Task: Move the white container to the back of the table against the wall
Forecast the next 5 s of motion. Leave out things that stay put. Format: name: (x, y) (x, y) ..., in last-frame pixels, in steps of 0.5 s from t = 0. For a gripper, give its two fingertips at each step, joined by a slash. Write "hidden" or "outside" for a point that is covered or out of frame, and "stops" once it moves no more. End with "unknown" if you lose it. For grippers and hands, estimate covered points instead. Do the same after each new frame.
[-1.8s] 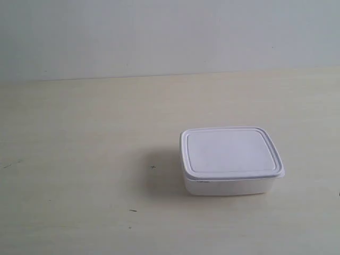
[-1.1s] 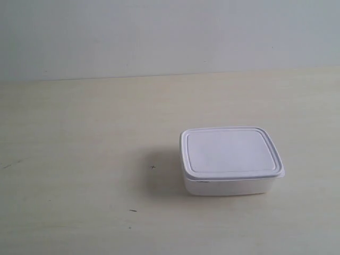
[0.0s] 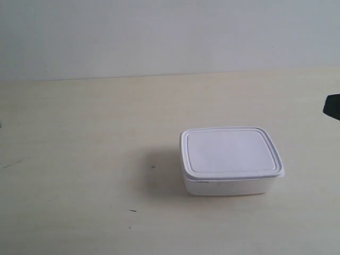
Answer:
white lidded container: (231, 161) (231, 161) (231, 161) (231, 161) (231, 161) (230, 159) (228, 154) (226, 143) (225, 133) (224, 125) (222, 117)
robot's left gripper: outside (123, 112)/(124, 112) (206, 188)/(206, 188) (215, 210)/(216, 210) (227, 208)/(227, 209) (223, 203)/(223, 203) (216, 184)/(216, 184) (202, 168)/(202, 168) (202, 156)/(202, 156) (199, 141)/(199, 141) (202, 140)/(203, 140)
robot's right gripper: (328, 105)/(328, 105) (293, 114)/(293, 114) (280, 189)/(280, 189) (274, 203)/(274, 203) (267, 204)/(268, 204) (263, 202)/(263, 202) (252, 187)/(252, 188) (240, 168)/(240, 168) (235, 158)/(235, 158) (236, 149)/(236, 149) (234, 136)/(234, 136)

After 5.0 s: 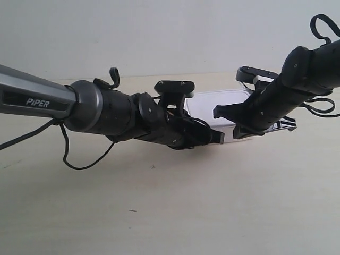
white lidded container: (222, 117) (220, 110) (218, 104) (217, 98) (216, 95) (214, 91) (213, 86) (212, 84) (211, 83) (209, 81) (207, 78)
robot's left gripper: (202, 140)/(203, 140) (205, 130)/(205, 130) (205, 125)/(205, 125) (201, 116)/(201, 116) (197, 107)/(197, 107) (195, 103)/(195, 103) (197, 96)/(197, 96) (202, 108)/(202, 108) (200, 104)/(201, 104) (200, 96)/(201, 96) (200, 95)/(201, 95)
robot's right gripper: (234, 136)/(234, 136) (232, 129)/(232, 129) (234, 132)/(234, 132) (225, 116)/(225, 116) (222, 111)/(222, 111) (221, 110)/(221, 110) (218, 95)/(218, 95) (218, 99)/(218, 99) (219, 99)/(219, 99) (220, 97)/(221, 97) (217, 88)/(217, 88)

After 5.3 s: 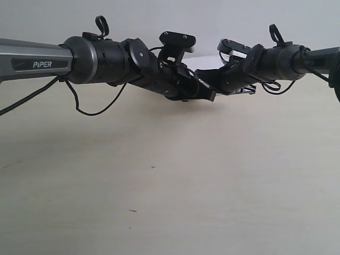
robot's left gripper: (200, 94)/(201, 94) (200, 94)/(201, 94) (201, 89)/(202, 89) (203, 88)/(203, 88) (206, 57)/(206, 57) (202, 10)/(202, 10) outside outside outside stops
robot's right gripper: (211, 90)/(211, 90) (208, 84)/(208, 84) (210, 87)/(210, 87) (209, 91)/(209, 91) (211, 62)/(212, 62) (222, 24)/(222, 24) (299, 38)/(299, 38) outside outside outside outside

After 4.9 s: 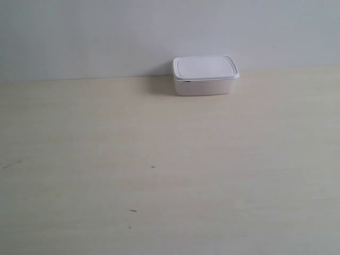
robot's left gripper: outside outside outside outside outside (16, 225)/(16, 226) (19, 237)/(19, 237) outside outside stops

